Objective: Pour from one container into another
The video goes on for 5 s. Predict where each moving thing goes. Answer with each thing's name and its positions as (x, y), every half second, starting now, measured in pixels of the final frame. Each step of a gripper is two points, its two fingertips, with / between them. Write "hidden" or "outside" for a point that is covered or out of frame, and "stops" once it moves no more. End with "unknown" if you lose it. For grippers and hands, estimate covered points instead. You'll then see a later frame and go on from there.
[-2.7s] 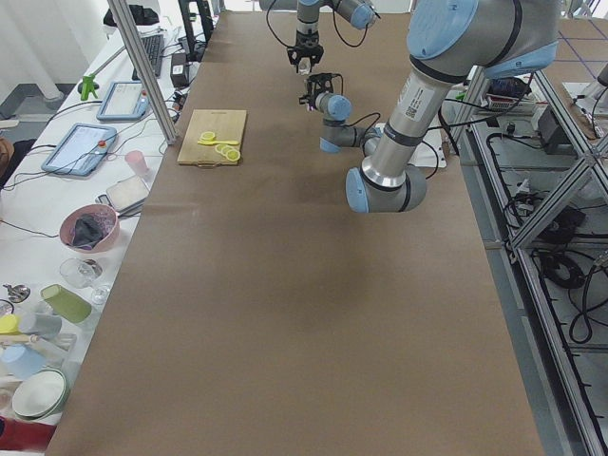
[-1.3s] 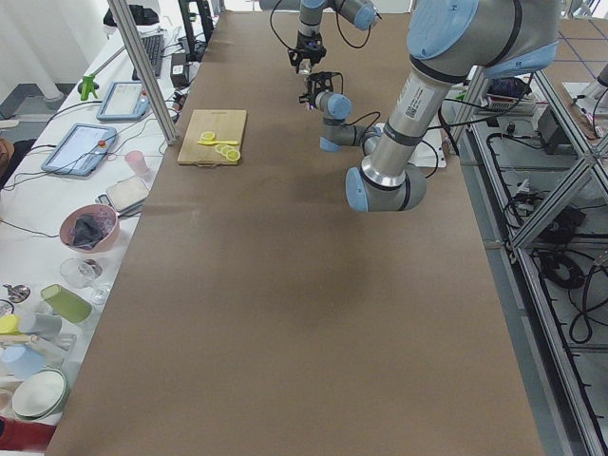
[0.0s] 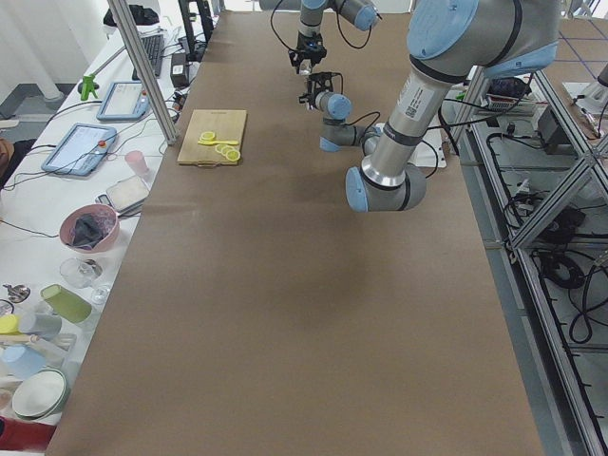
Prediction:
small clear glass cup: (305, 68) (306, 69) (307, 69) (308, 67) (307, 62) (304, 55) (298, 46) (292, 35) (284, 23) (276, 15) (273, 16)
steel jigger: (309, 94) (309, 94) (309, 94) (309, 94) (309, 94) (309, 94) (308, 95) (299, 93) (288, 91) (269, 95) (260, 106)
robot's left gripper: (306, 95)/(310, 95) (306, 95)/(310, 95) (306, 95)/(310, 95) (306, 95)/(310, 95) (306, 95)/(310, 95) (306, 95)/(310, 95) (305, 96)/(309, 96) (298, 97)/(302, 96) (283, 93)/(287, 93) (266, 96)/(270, 96) (252, 103)/(257, 102)
robot's right gripper: (311, 75)/(300, 77) (311, 76)/(301, 78) (312, 76)/(301, 77) (313, 75)/(302, 77) (316, 74)/(305, 75) (312, 66)/(301, 66) (306, 56)/(295, 57) (301, 49)/(289, 49) (291, 32)/(280, 32) (282, 23)/(272, 23) (279, 25)/(270, 25)

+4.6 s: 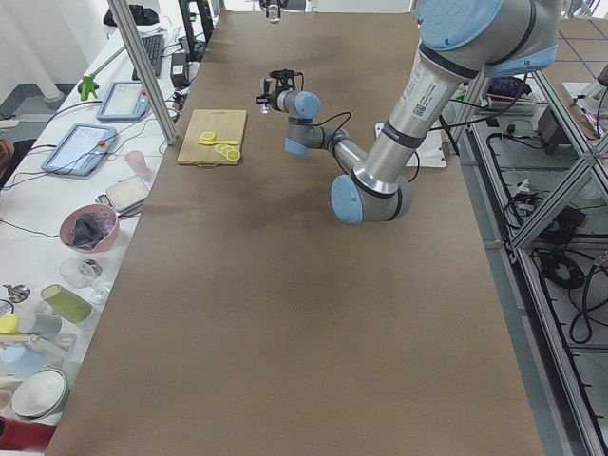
small clear glass cup: (274, 13) (273, 17) (271, 20) (266, 20) (262, 20) (261, 27) (266, 36) (274, 41) (283, 46) (288, 52) (286, 58)
steel jigger: (265, 96) (258, 110) (253, 119) (252, 121) (250, 123) (249, 122) (249, 120) (253, 120) (256, 120) (261, 124) (267, 133)
robot's left gripper: (263, 98)/(267, 97) (251, 106)/(255, 106) (248, 122)/(252, 121) (247, 126)/(252, 124) (246, 127)/(250, 125) (244, 126)/(248, 125) (243, 121)/(248, 120) (246, 117)/(251, 116) (249, 121)/(253, 119) (259, 126)/(263, 124) (263, 135)/(266, 132)
robot's right gripper: (281, 23)/(271, 23) (279, 26)/(269, 26) (279, 32)/(270, 31) (273, 31)/(264, 29) (265, 29)/(257, 26) (263, 38)/(256, 34) (269, 47)/(262, 44) (280, 53)/(273, 50) (292, 55)/(285, 53) (290, 60)/(283, 56) (285, 66)/(279, 63)

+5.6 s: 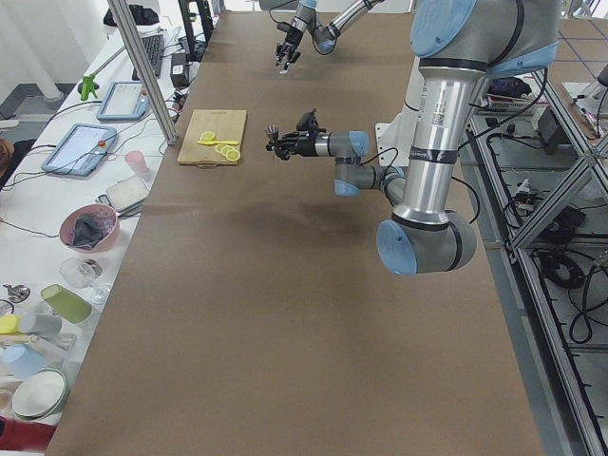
steel jigger: (275, 143) (276, 155) (275, 163) (273, 170) (273, 173) (274, 175) (276, 177) stops
robot's left gripper: (268, 149)/(270, 146) (269, 158)/(271, 155) (268, 168)/(270, 164) (267, 175)/(268, 172) (268, 179)/(269, 176) (267, 181)/(268, 178) (269, 181)/(269, 177) stops
robot's right gripper: (286, 74)/(280, 71) (285, 77)/(279, 73) (283, 77)/(276, 73) (283, 78)/(277, 74) (283, 78)/(277, 74) (287, 77)/(275, 71) (288, 77)/(276, 70) (285, 70)/(273, 63) (279, 56)/(268, 49) (274, 47)/(264, 40) (265, 43)/(259, 37)

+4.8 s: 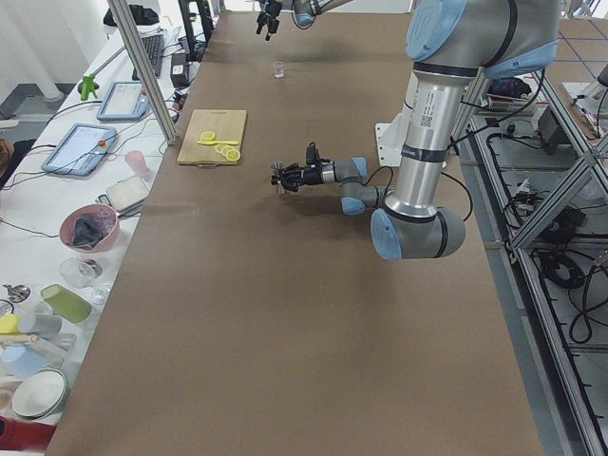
robot's left gripper: (272, 182)/(273, 179) (274, 182)/(274, 179) (274, 182)/(275, 179) (274, 183)/(275, 178) (274, 183)/(275, 178) (275, 185)/(276, 177) (278, 188)/(281, 173) (286, 184)/(289, 169) (299, 183)/(302, 168) (306, 178)/(309, 162) (305, 163)/(308, 147)
robot's right gripper: (270, 45)/(261, 39) (264, 40)/(259, 34) (265, 30)/(267, 23) (274, 28)/(279, 21) (277, 25)/(283, 18) (278, 23)/(284, 16) (278, 23)/(284, 15) stops

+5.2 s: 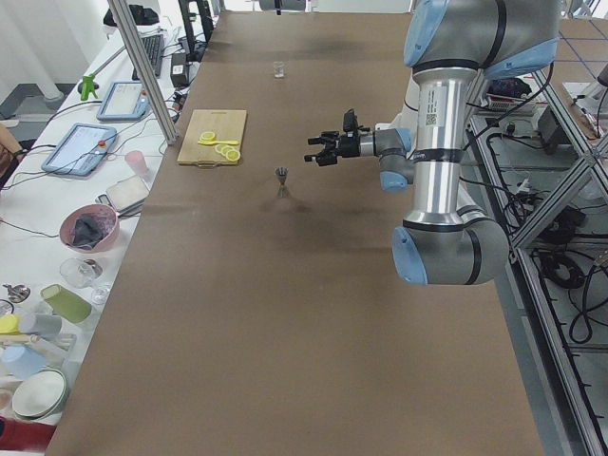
robot's left gripper: (304, 156)/(307, 141) (291, 139)/(295, 122) (265, 131)/(271, 114) (244, 149)/(251, 130) (231, 187)/(242, 166) (243, 224)/(256, 202) (249, 280)/(262, 254) (261, 326)/(271, 295) (269, 335)/(280, 303) (280, 330)/(289, 297) (282, 331)/(290, 298)
robot's right gripper: (282, 20)/(283, 11) (282, 19)/(283, 11) (289, 18)/(290, 10) (305, 18)/(307, 10) stops

